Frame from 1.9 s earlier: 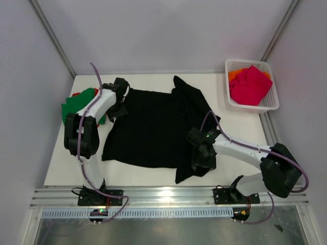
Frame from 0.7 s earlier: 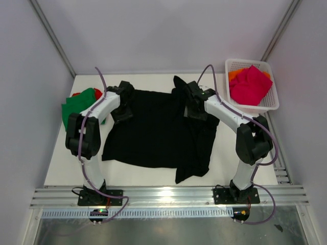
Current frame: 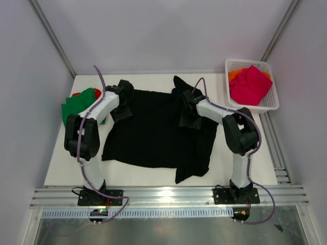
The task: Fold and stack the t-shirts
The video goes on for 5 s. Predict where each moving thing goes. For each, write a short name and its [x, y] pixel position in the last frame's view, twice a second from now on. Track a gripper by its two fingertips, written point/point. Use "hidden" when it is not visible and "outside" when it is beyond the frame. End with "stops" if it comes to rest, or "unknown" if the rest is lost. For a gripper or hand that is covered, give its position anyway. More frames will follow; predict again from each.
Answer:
robot's left gripper: [119, 124]/[126, 121] [118, 123]/[126, 120] [119, 123]/[126, 120] [119, 123]/[126, 120] [119, 123]/[126, 120] [118, 123]/[126, 120] [119, 124]/[127, 121] [119, 126]/[127, 123] [119, 126]/[126, 122] [114, 106]/[122, 102] [104, 96]/[114, 91]
robot's right gripper: [183, 130]/[193, 132] [192, 141]/[202, 143] [200, 146]/[210, 149] [208, 144]/[218, 149] [185, 142]/[195, 145] [199, 155]/[209, 160] [207, 150]/[217, 156] [189, 127]/[199, 129] [179, 122]/[189, 124] [154, 102]/[163, 103] [134, 120]/[141, 121]

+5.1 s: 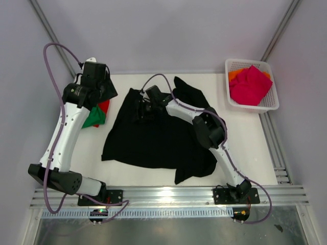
black t-shirt: [166, 131] [166, 131] [166, 132] [166, 141] stops
robot's left gripper: [104, 97]/[114, 92] [103, 99]/[113, 94] [102, 99]/[112, 94] [102, 99]/[112, 95] [107, 115]/[117, 112] [116, 129]/[124, 127] [122, 119]/[130, 118] [123, 122]/[131, 120] [114, 123]/[122, 121] stops
robot's right gripper: [132, 122]/[140, 122] [129, 132]/[136, 131] [129, 135]/[136, 134] [129, 154]/[135, 152] [131, 155]/[137, 152] [142, 135]/[150, 133] [153, 137]/[161, 134] [161, 134]/[170, 132] [166, 135]/[176, 132] [170, 133]/[180, 131] [177, 128]/[187, 127]

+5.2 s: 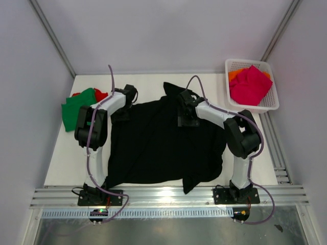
robot's left gripper: [113, 124]/[120, 123] [109, 125]/[116, 124] [105, 128]/[113, 126] [125, 117]/[133, 115] [128, 124]/[136, 123] [127, 124]/[135, 123] [118, 127]/[125, 125] [116, 127]/[124, 125] [119, 106]/[127, 103] [112, 114]/[120, 113] [111, 123]/[119, 122]
robot's right gripper: [182, 127]/[192, 127] [189, 131]/[199, 132] [191, 130]/[201, 132] [187, 123]/[197, 125] [184, 122]/[194, 124] [188, 127]/[198, 129] [192, 128]/[201, 130] [193, 128]/[203, 131] [193, 116]/[203, 118] [188, 98]/[198, 99] [186, 94]/[196, 95]

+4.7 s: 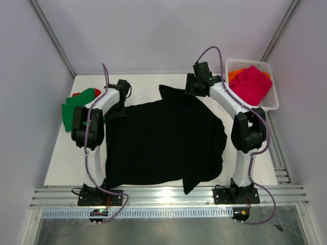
robot's left gripper: [111, 122]/[119, 121] [112, 123]/[120, 122] [113, 115]/[121, 114] [113, 117]/[120, 116] [114, 114]/[121, 113] [112, 113]/[120, 113] [115, 113]/[116, 113] [116, 113]/[116, 113] [111, 103]/[111, 103] [110, 106]/[111, 105] [110, 114]/[113, 114]
robot's right gripper: [186, 93]/[196, 94] [186, 94]/[196, 95] [186, 97]/[196, 97] [186, 99]/[196, 100] [187, 104]/[197, 105] [188, 109]/[198, 109] [189, 110]/[198, 110] [188, 110]/[198, 110] [188, 110]/[198, 111] [188, 111]/[198, 111] [189, 114]/[198, 114]

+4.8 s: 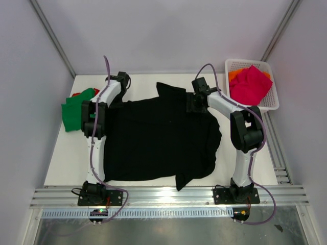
robot's left gripper: [110, 112]/[113, 112] [112, 114]/[112, 114] [106, 97]/[106, 97] [101, 99]/[101, 99] [92, 105]/[99, 105] [96, 107]/[106, 107] [93, 95]/[104, 94] [91, 98]/[101, 96] [96, 101]/[105, 99] [102, 100]/[103, 99] [104, 100]/[104, 100]
robot's right gripper: [188, 113]/[198, 113] [189, 116]/[198, 116] [188, 116]/[198, 116] [188, 117]/[198, 117] [189, 120]/[199, 121] [190, 121]/[199, 122] [188, 120]/[196, 122] stops

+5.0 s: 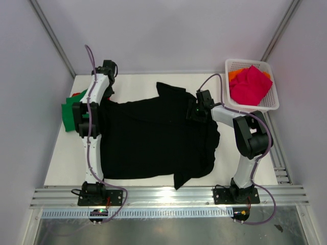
robot's left gripper: [103, 100]/[103, 100] [102, 98]/[102, 98] [95, 96]/[98, 95] [94, 97]/[100, 96] [93, 92]/[99, 91] [96, 96]/[101, 95] [98, 96]/[100, 96] [101, 99]/[101, 99] [103, 107]/[103, 107] [105, 106]/[105, 106] [106, 108]/[106, 108]
robot's right gripper: [186, 118]/[195, 120] [186, 118]/[195, 120] [186, 118]/[195, 120] [186, 118]/[195, 120] [186, 118]/[195, 120] [186, 118]/[195, 120] [186, 118]/[195, 120] [186, 118]/[195, 119] [180, 95]/[189, 96] [176, 89]/[185, 90] [172, 87]/[181, 90]

